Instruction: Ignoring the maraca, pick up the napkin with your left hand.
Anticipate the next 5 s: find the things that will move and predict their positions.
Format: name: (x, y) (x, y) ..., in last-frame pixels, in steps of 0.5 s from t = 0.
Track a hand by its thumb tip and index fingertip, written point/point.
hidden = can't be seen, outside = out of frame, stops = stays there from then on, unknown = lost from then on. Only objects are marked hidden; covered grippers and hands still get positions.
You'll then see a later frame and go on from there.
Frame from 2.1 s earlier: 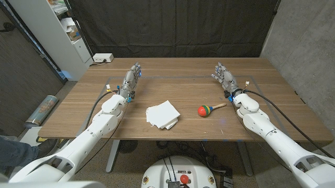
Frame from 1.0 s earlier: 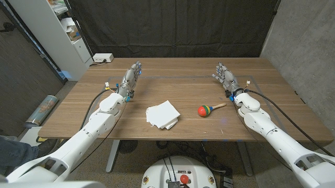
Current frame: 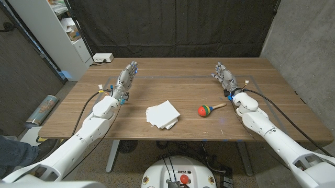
left robot hand: (130, 66)/(133, 62) (129, 66)/(133, 62) (128, 68)/(132, 63) (128, 69)/(132, 65) (129, 71)/(133, 67) (132, 71)/(136, 67) (135, 71)/(138, 67) (138, 72)/(140, 68) (141, 74)/(142, 69) (142, 76)/(143, 69) (144, 78)/(143, 70)

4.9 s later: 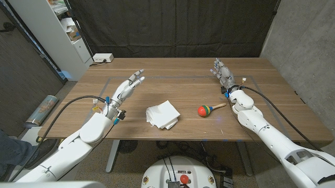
left robot hand: (143, 78)/(143, 69) (146, 80)/(144, 70) (147, 81)/(143, 70) (149, 83)/(144, 70) (153, 86)/(147, 73) (156, 88)/(149, 73) (158, 91)/(151, 73) (160, 93)/(153, 74) (161, 96)/(155, 75) (163, 100)/(158, 79) (164, 104)/(159, 82)

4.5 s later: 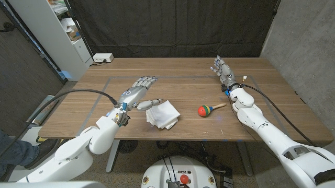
left robot hand: (163, 100)/(158, 79) (164, 104)/(159, 82) (165, 107)/(161, 85) (165, 110)/(163, 88) (165, 112)/(164, 90) (166, 113)/(165, 91) (169, 116)/(168, 95) (171, 118)/(170, 98) (172, 121)/(171, 101) (172, 123)/(171, 103) (172, 124)/(171, 104)

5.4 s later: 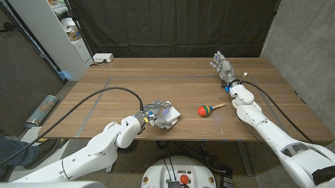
white napkin: (164, 115) (164, 116) (165, 116) (164, 115) (163, 114) (163, 112) (162, 111) (160, 110) (159, 109) stops
left robot hand: (172, 124)/(171, 105) (170, 124)/(171, 106) (168, 124)/(171, 107) (167, 122)/(170, 107) (167, 121)/(170, 107) (166, 118)/(169, 106) (164, 116)/(168, 106) (162, 114)/(166, 105) (160, 112)/(165, 105) stops

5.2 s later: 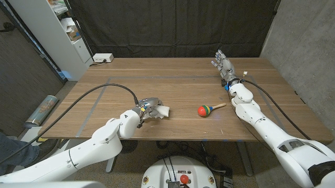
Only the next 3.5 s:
white napkin: (156, 110) (155, 107) (155, 104) (155, 101) (154, 96) (154, 91) (155, 86) (157, 81)
left robot hand: (158, 113)/(162, 105) (157, 109)/(161, 101) (157, 106)/(162, 98) (156, 102)/(161, 94) (156, 97)/(161, 89) (156, 92)/(161, 84) (157, 87)/(162, 79) (158, 84)/(163, 75)

